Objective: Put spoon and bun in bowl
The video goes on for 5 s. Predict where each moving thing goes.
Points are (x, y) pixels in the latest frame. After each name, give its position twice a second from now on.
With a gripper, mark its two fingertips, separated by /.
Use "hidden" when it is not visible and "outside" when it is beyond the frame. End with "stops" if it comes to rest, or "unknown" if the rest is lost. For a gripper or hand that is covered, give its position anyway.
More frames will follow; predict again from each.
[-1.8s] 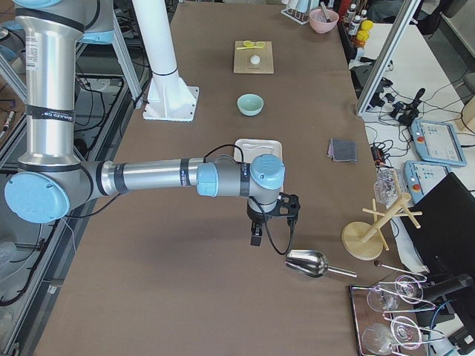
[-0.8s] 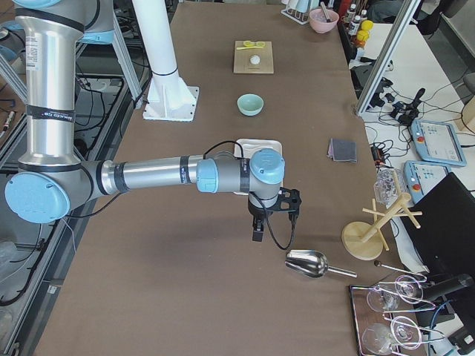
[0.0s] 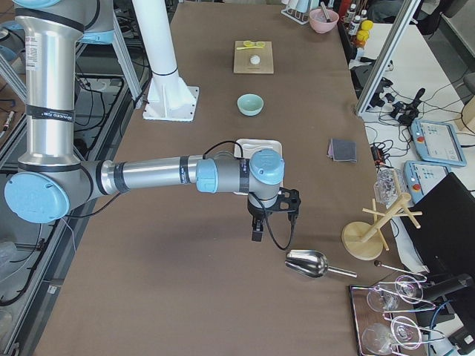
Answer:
left gripper: (256, 242)/(257, 237) (256, 241)/(257, 236) (264, 233)/(265, 228) (285, 207)/(286, 202) (294, 176)/(296, 171) (283, 161)/(285, 157) (273, 155)/(276, 151) (267, 151)/(269, 148) (267, 149)/(269, 146) (268, 147)/(269, 144) (268, 145)/(269, 142)
right gripper: outside outside outside outside (278, 10)/(280, 7) (278, 16)/(280, 14) (278, 20)/(279, 18) (277, 22)/(278, 19) (277, 26)/(278, 23) (276, 29)/(278, 26) (276, 33)/(278, 30)

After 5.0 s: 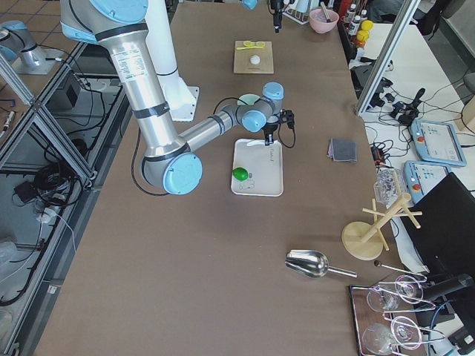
white spoon: (261, 142) (264, 129) (266, 117) (263, 111) (260, 105) (258, 99) (256, 98) (256, 98) (256, 101) (255, 103) hidden
white bun: (255, 59) (255, 59) (255, 59) hidden hidden hidden (269, 50) (266, 56) (260, 66) (255, 76) (253, 88)
left gripper: (268, 145)/(269, 142) (271, 132)/(272, 129) (273, 119)/(274, 117) (270, 113)/(271, 111) (267, 107)/(268, 105) (263, 102)/(265, 99) (262, 99)/(263, 97) (266, 104)/(267, 102) (273, 114)/(275, 111) (281, 123)/(283, 119) (286, 138)/(288, 134)
right gripper: (276, 33)/(278, 30) (265, 47)/(267, 44) (255, 61)/(257, 57) (257, 56)/(259, 53) (259, 52)/(261, 49) (261, 48)/(263, 44) (266, 50)/(268, 47) (265, 57)/(266, 53) (260, 67)/(260, 63) (255, 77)/(255, 73) (254, 89)/(253, 85)

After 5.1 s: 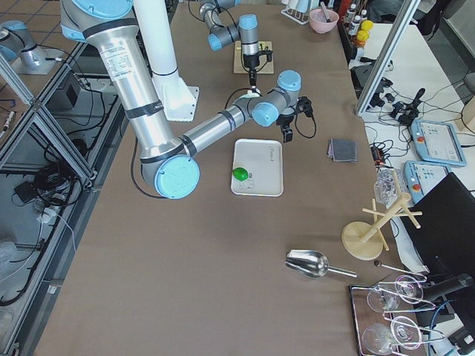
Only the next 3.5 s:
white bun: (253, 92) hidden hidden hidden hidden (253, 108) stops
left gripper: (287, 142)/(289, 139) (289, 148)/(292, 144) (291, 154)/(294, 150) (292, 167)/(295, 162) (292, 186)/(295, 181) (290, 204)/(292, 199) (280, 220)/(282, 215) (272, 235)/(272, 230)
right gripper: (254, 93)/(253, 88) (255, 92)/(255, 87) (257, 90)/(256, 86) (262, 75)/(262, 70) (272, 44)/(272, 41) (278, 22)/(279, 19) outside outside

